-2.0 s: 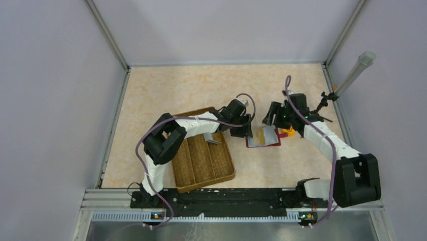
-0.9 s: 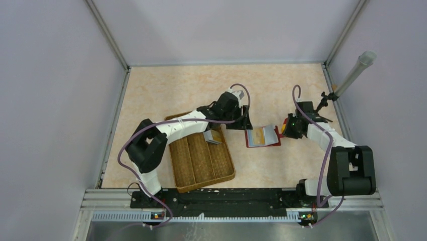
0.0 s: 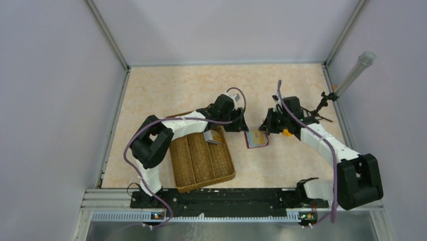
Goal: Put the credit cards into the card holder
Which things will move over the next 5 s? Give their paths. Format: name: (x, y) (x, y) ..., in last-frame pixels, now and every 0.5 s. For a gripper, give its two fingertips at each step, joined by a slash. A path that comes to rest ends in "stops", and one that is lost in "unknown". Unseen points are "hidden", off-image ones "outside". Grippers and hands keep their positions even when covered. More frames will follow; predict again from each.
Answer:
robot's right gripper: (260, 129)/(260, 129) (247, 138)/(247, 138) (244, 130)/(252, 131) (270, 125)/(276, 127) (259, 134)/(264, 135) (254, 135)/(258, 137) (254, 136)/(261, 137) (258, 135)/(263, 136) stops

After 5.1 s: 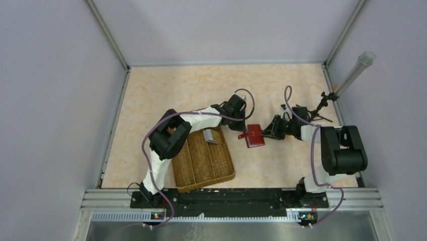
red card holder: (254, 136) (256, 133) (260, 130) (269, 133) (274, 134) (274, 134) (271, 133) (269, 128) (269, 117) (266, 116) (260, 120)
robot's left gripper: (244, 131)/(246, 131) (243, 130)/(245, 130) (236, 116)/(247, 116) (241, 120)/(251, 119) (242, 124)/(253, 123) (256, 125)/(267, 124) (258, 130)/(268, 130) (260, 133)/(262, 133) (248, 125)/(261, 125) (251, 102)/(265, 99) (253, 117)/(267, 112)
robot's right gripper: (260, 134)/(261, 135) (260, 131)/(260, 131) (267, 123)/(267, 123) (277, 126)/(277, 126) (272, 126)/(281, 127) (282, 133)/(291, 137) (274, 135)/(279, 139) (271, 136)/(273, 139) (270, 125)/(270, 125) (265, 123)/(266, 123) (260, 125)/(260, 125)

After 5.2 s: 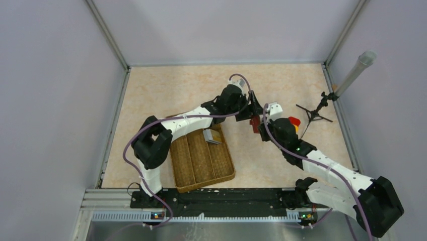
red card holder: (258, 122) (258, 127) (258, 131) (258, 136) (258, 140) (260, 139) (260, 141) (261, 142) (263, 142) (265, 141) (257, 140)
robot's left gripper: (253, 116)/(265, 112) (256, 118)/(257, 118) (250, 133)/(250, 133) (251, 133)/(251, 133) (250, 132)/(252, 133) (247, 141)/(251, 144) (246, 143)/(252, 145) (249, 142)/(251, 143) (251, 146)/(251, 146) (242, 143)/(255, 147) (245, 142)/(254, 145)
robot's right gripper: (259, 126)/(259, 126) (259, 129)/(260, 128) (259, 122)/(274, 120) (256, 127)/(262, 126) (255, 129)/(256, 129) (260, 130)/(260, 130) (262, 131)/(263, 131) (259, 133)/(260, 133) (266, 133)/(267, 133) (264, 132)/(265, 132) (255, 130)/(255, 130)

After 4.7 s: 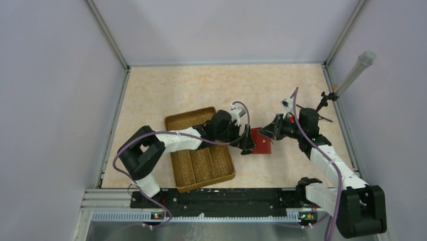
red card holder: (261, 140) (255, 140) (250, 139) (248, 139) (248, 139) (247, 139) (247, 140) (246, 140) (246, 141) (247, 144) (247, 147)
robot's left gripper: (242, 141)/(255, 146) (250, 141)/(255, 143) (247, 139)/(247, 139) (246, 140)/(246, 140) (245, 139)/(245, 139) (245, 140)/(245, 140) (245, 140)/(245, 140) (244, 141)/(244, 141) (243, 141)/(243, 141) (244, 145)/(244, 145) (245, 147)/(245, 147)
robot's right gripper: (259, 131)/(259, 131) (254, 131)/(254, 131) (258, 129)/(264, 127) (261, 134)/(264, 133) (260, 134)/(262, 133) (258, 134)/(260, 133) (258, 135)/(260, 135) (259, 135)/(259, 135) (259, 137)/(259, 137) (255, 144)/(255, 144) (253, 146)/(253, 146)

